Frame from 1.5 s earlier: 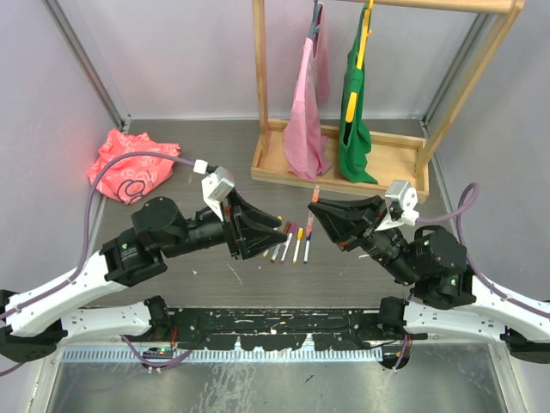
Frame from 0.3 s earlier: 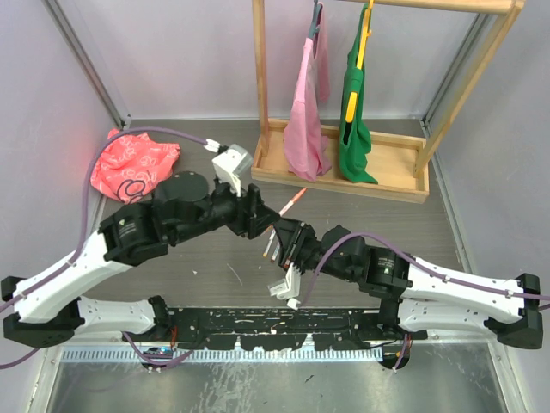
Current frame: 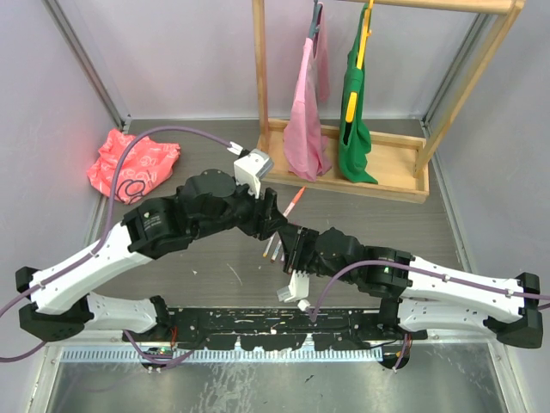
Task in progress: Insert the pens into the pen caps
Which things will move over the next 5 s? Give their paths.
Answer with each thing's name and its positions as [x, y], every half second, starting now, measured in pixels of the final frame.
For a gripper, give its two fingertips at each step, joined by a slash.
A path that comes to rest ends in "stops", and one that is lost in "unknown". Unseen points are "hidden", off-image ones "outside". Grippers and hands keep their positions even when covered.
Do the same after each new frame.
orange pen: [287, 211] [287, 213] [286, 214] [288, 215] [289, 216] [283, 214] [268, 212] [257, 207] [256, 206] [258, 207] [265, 208]
robot's left gripper: [269, 207]/[285, 218] [273, 199]/[290, 210] [284, 205]/[299, 213] [291, 210]/[298, 214] [296, 212]/[298, 213] [292, 211]/[294, 212] [266, 203]/[268, 204] [262, 202]/[264, 203] [262, 198]/[264, 199] [267, 201]/[268, 202] [267, 202]/[273, 206]
robot's right gripper: [278, 223]/[275, 223] [279, 226]/[276, 226] [279, 226]/[276, 226] [282, 227]/[279, 227] [284, 228]/[281, 228] [290, 229]/[278, 228] [284, 241]/[284, 224] [266, 226]/[278, 216] [253, 222]/[261, 218] [252, 219]/[259, 216] [255, 217]/[256, 217]

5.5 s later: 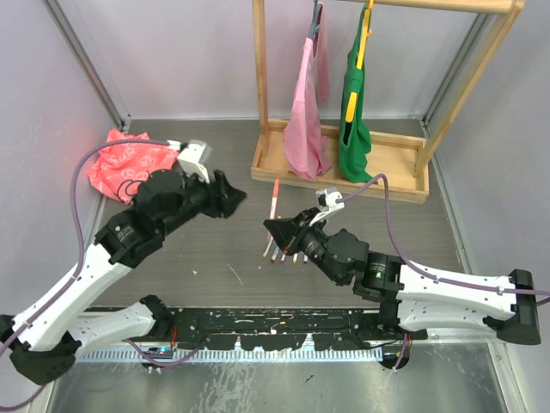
orange pen: [272, 210] [285, 220] [297, 230] [295, 235] [293, 239] [292, 240] [292, 240] [294, 240] [294, 240] [296, 240] [298, 240]
robot's left gripper: [229, 188]/[245, 193] [193, 183]/[210, 184] [182, 186]/[195, 185] [183, 167]/[194, 166] [184, 175]/[194, 174] [186, 173]/[193, 173] [188, 176]/[195, 176] [189, 179]/[194, 178] [192, 179]/[194, 179] [199, 189]/[202, 189] [243, 233]/[246, 234]
robot's right gripper: [266, 220]/[269, 220] [283, 236]/[286, 236] [291, 242]/[293, 241] [289, 249]/[291, 248] [288, 250]/[290, 250] [287, 252]/[289, 251] [287, 252]/[289, 251] [289, 253]/[291, 252] [289, 253]/[291, 252] [289, 252]/[291, 252] [293, 251]/[295, 251]

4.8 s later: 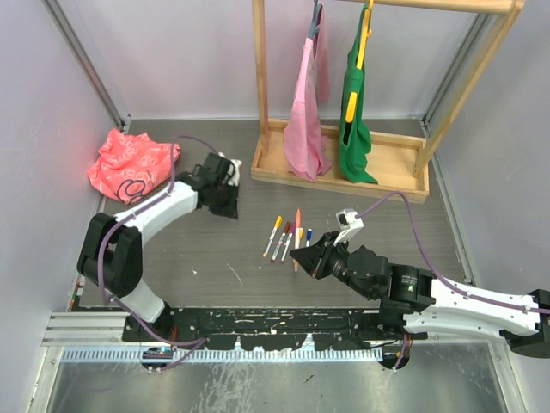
orange pen: [297, 240] [301, 239] [304, 239] [285, 233] [258, 226] [243, 227] [234, 231] [211, 238] [192, 242] [180, 244] [174, 244]
robot's left gripper: [233, 215]/[235, 216] [245, 255]/[247, 256] [245, 254]/[253, 256] [244, 222]/[254, 225] [234, 216]/[247, 220] [240, 221]/[248, 223] [239, 223]/[241, 224] [220, 229]/[222, 230] [185, 239]/[187, 239] [177, 237]/[180, 238] [177, 237]/[179, 237]
robot's right gripper: [292, 251]/[294, 251] [296, 250]/[298, 250] [299, 250]/[301, 250] [291, 241]/[293, 240] [252, 237]/[254, 237] [235, 240]/[237, 240] [230, 241]/[236, 238] [246, 242]/[259, 239] [241, 248]/[255, 244] [243, 239]/[252, 234] [247, 251]/[256, 245]

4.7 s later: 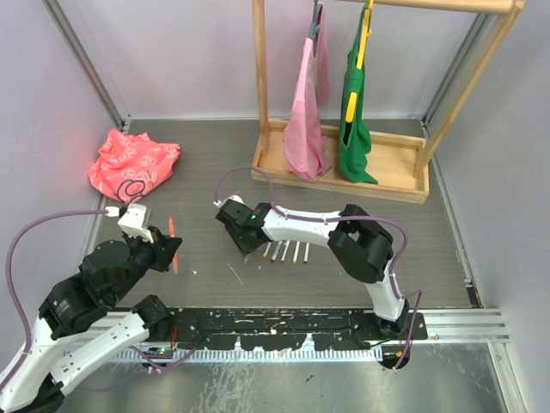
clear pen cap: [247, 258] [256, 275] [265, 291] [265, 293] [263, 294] hidden hidden hidden hidden hidden hidden
robot's right gripper: [247, 249]/[256, 243] [249, 253]/[256, 247] [252, 258]/[259, 252] [248, 257]/[257, 251] [255, 281]/[265, 274] [256, 289]/[266, 281] [261, 296]/[269, 290] [258, 287]/[261, 284] [240, 270]/[244, 266] [243, 273]/[249, 265] [248, 270]/[255, 263]

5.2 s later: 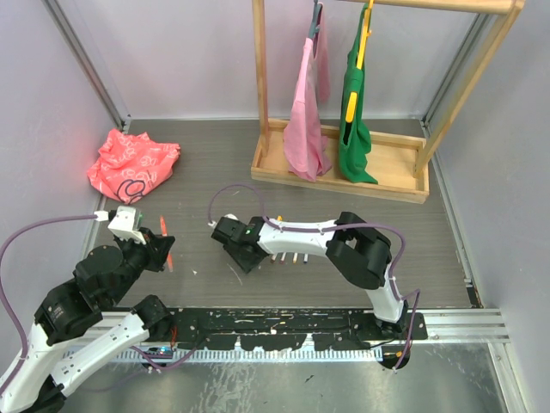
robot's right gripper: [249, 267]/[257, 260] [249, 260]/[257, 254] [245, 249]/[255, 242] [236, 244]/[250, 246] [239, 250]/[253, 257] [237, 251]/[251, 258] [240, 254]/[247, 257] [244, 253]/[248, 254] [249, 263]/[253, 261] stops

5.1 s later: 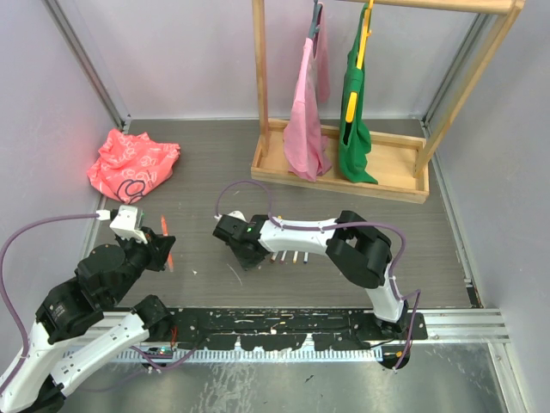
orange pen: [167, 244] [176, 241] [205, 237] [248, 243] [267, 251] stops
clear pen cap: hidden hidden hidden [283, 210] [285, 212] [283, 214] [280, 216] [278, 220] stops
robot's left gripper: [170, 235]/[173, 236] [177, 237]/[179, 238] [208, 230]/[211, 231] [261, 244]/[263, 246] [274, 246]/[275, 247] [275, 247]/[277, 248] [275, 246]/[277, 248] [274, 245]/[275, 247] [272, 243]/[273, 245] [271, 241]/[273, 243] [274, 246]/[276, 248]
robot's right gripper: [250, 265]/[254, 263] [247, 246]/[248, 245] [263, 215]/[265, 215] [284, 212]/[285, 211] [285, 214]/[285, 213] [282, 215]/[282, 214] [277, 218]/[278, 218] [275, 222]/[276, 221] [270, 229]/[273, 225] [284, 217]/[292, 208] [271, 209]/[281, 203]

